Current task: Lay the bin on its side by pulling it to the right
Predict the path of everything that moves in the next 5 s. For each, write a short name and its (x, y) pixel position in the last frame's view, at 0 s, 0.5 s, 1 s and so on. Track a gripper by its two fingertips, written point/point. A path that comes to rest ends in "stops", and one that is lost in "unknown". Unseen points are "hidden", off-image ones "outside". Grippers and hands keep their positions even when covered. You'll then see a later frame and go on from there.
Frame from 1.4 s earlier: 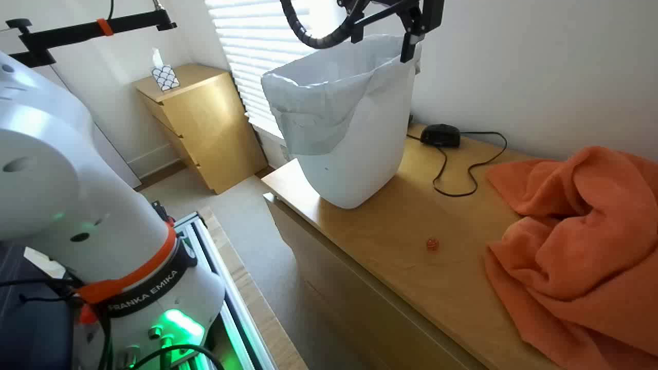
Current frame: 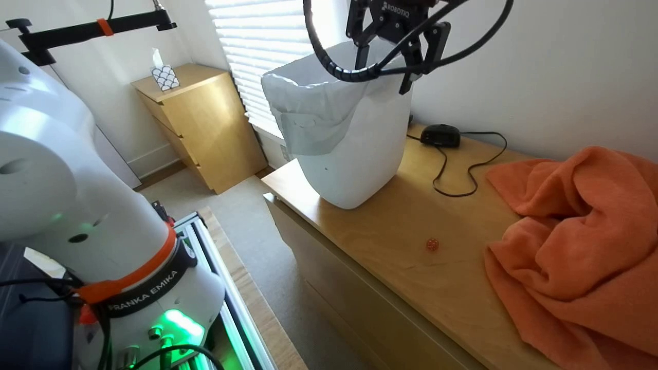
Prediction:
white bin with liner: (343, 117) (343, 117) (342, 117) (354, 114) (370, 110) (382, 111) (389, 121) (395, 129) (397, 136) (398, 142) (400, 146)
gripper: (402, 93)/(361, 72) (385, 103)/(369, 92) (390, 114)/(386, 110) (408, 129)/(405, 125) (419, 141)/(416, 137) (420, 153)/(414, 141) (430, 164)/(416, 125) (434, 177)/(420, 132) (434, 179)/(420, 135) (424, 193)/(416, 153) (427, 197)/(420, 158)

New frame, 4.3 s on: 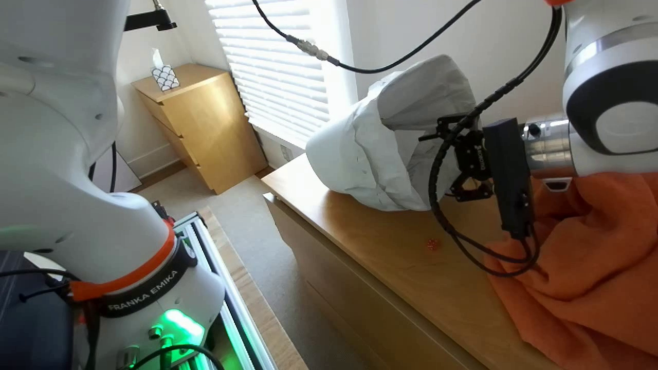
white bin with liner: (397, 140) (399, 144) (401, 148) (401, 153) (396, 158) (394, 162) stops
gripper: (430, 186)/(419, 143) (424, 197)/(417, 158) (438, 197)/(429, 158) (449, 199)/(435, 161) (444, 200)/(425, 162) (442, 197)/(422, 157) (448, 199)/(427, 159) (462, 194)/(437, 151) (470, 174)/(439, 132) (491, 153)/(448, 116) (491, 110)/(439, 79)

